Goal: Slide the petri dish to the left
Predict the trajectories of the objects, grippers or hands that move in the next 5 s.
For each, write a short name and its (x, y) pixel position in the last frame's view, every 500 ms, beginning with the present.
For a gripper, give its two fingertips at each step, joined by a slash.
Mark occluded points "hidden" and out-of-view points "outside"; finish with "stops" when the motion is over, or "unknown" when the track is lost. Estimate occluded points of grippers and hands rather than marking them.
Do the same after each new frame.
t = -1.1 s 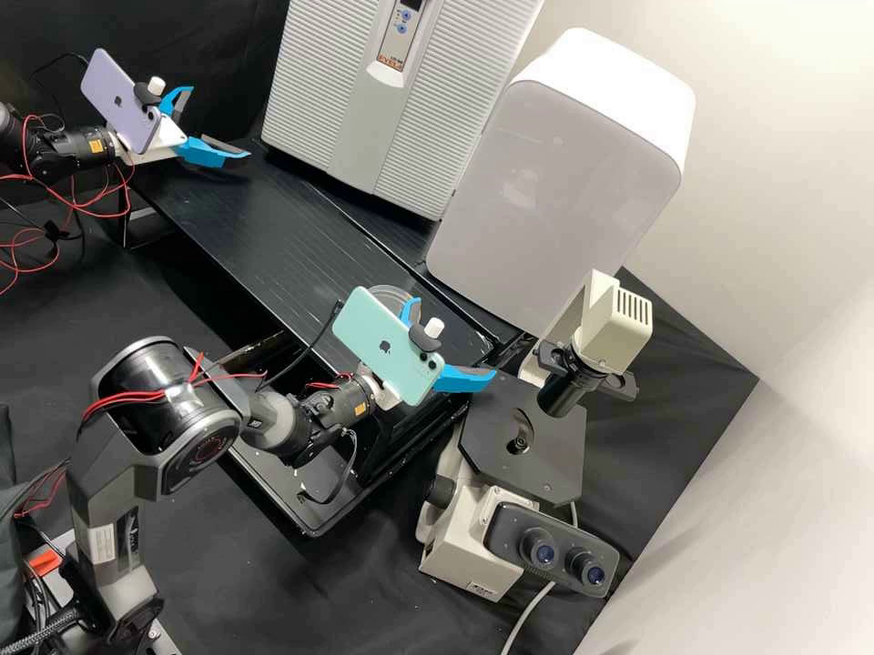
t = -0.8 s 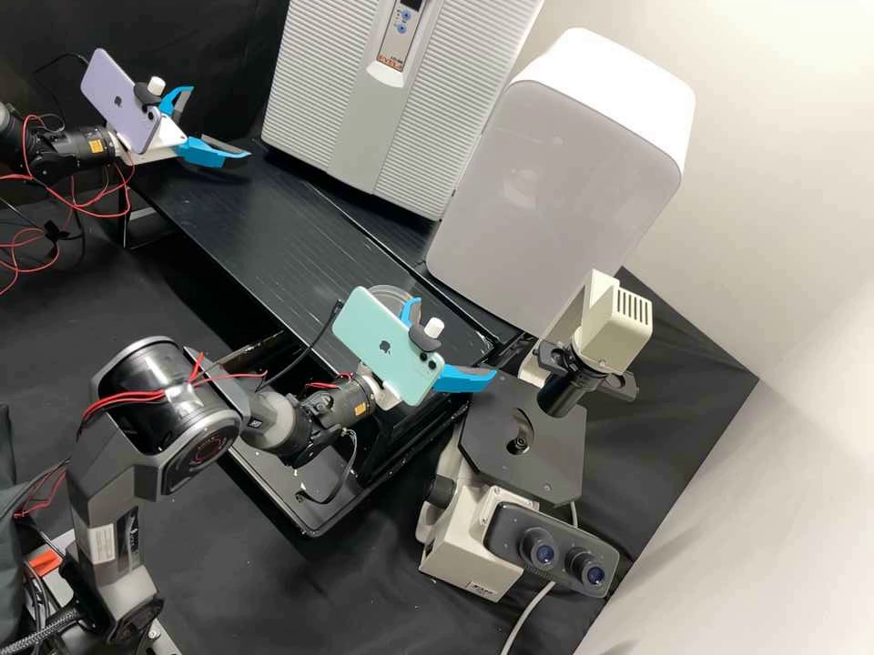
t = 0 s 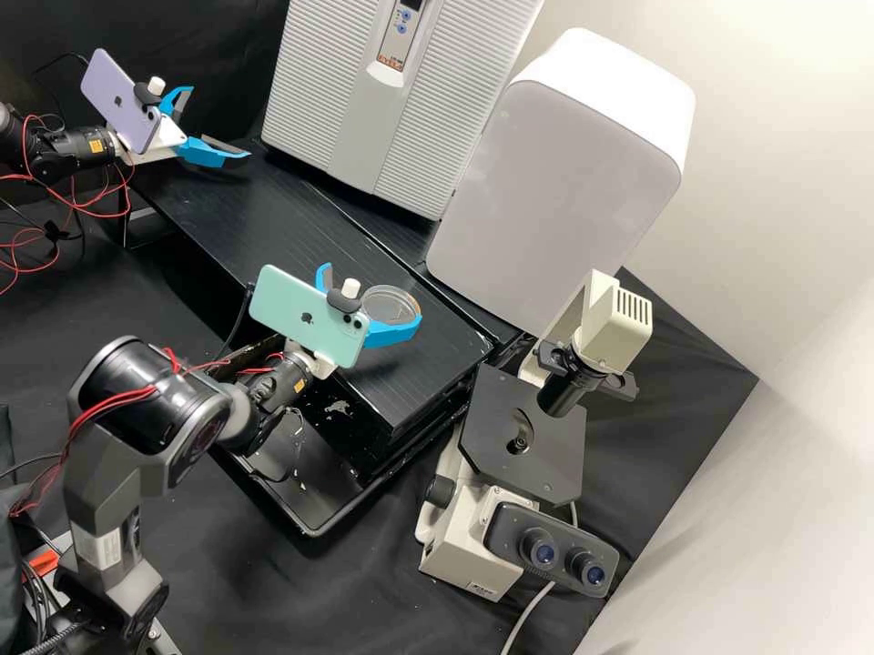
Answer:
clear round petri dish: (389, 311) (389, 311) (389, 311) (389, 311) (385, 305) (378, 296) (370, 294) (363, 296) stops
robot's right gripper: (421, 323)/(332, 268) (417, 344)/(332, 288) (420, 340)/(336, 284) (429, 344)/(346, 286) (417, 311)/(328, 264) (386, 286)/(290, 250) (390, 306)/(295, 264) (400, 325)/(306, 276) (398, 325)/(308, 277) (396, 321)/(331, 283) (397, 323)/(333, 284)

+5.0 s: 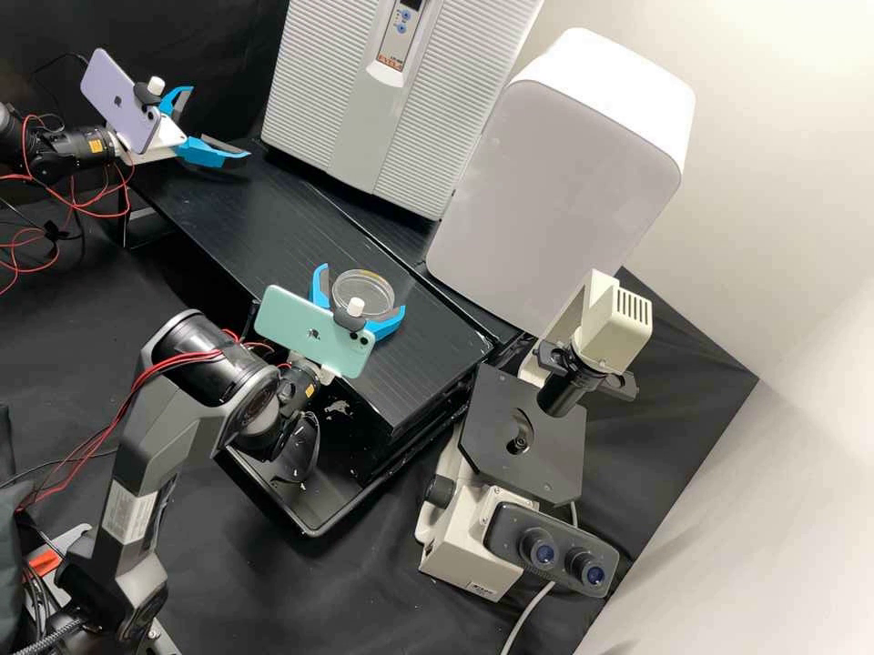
clear round petri dish: (363, 296) (363, 295) (315, 276) (234, 246) (182, 212) (189, 202) (214, 226) (242, 226) (265, 220) (256, 208) (251, 203)
robot's right gripper: (397, 323)/(333, 284) (397, 323)/(333, 284) (392, 322)/(330, 280) (290, 249)/(210, 228) (202, 193)/(113, 191) (238, 195)/(153, 184) (243, 230)/(159, 217) (289, 233)/(213, 210) (305, 224)/(232, 197) (285, 209)/(210, 182) (277, 196)/(201, 173)

